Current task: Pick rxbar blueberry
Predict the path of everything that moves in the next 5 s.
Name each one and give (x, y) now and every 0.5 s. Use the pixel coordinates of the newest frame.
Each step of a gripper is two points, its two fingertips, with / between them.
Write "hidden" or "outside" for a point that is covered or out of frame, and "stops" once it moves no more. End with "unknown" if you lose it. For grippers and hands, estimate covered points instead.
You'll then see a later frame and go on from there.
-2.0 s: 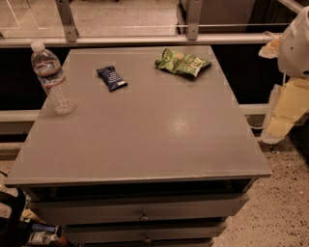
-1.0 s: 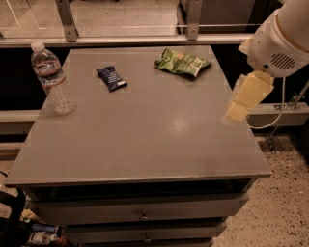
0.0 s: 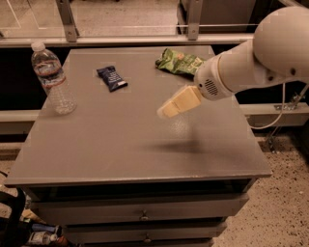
robot gripper: (161, 117)/(158, 112) (155, 98)/(153, 92) (142, 90)/(139, 85) (125, 88)/(122, 83) (108, 86)/(105, 81) (94, 87)/(91, 82) (92, 93)/(90, 89) (98, 90)/(97, 86) (104, 87)/(104, 82) (113, 81)/(114, 77) (113, 81)/(114, 77)

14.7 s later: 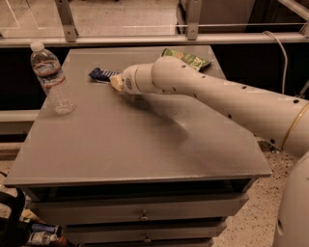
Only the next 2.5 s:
dark blue rxbar blueberry: (106, 76) (100, 75) (95, 65) (93, 51) (96, 41) (100, 30)
robot gripper: (111, 81)/(112, 77) (106, 78)/(107, 73) (101, 66)/(101, 62) (98, 52)/(98, 48) (103, 40)/(103, 35) (108, 29)/(108, 23)

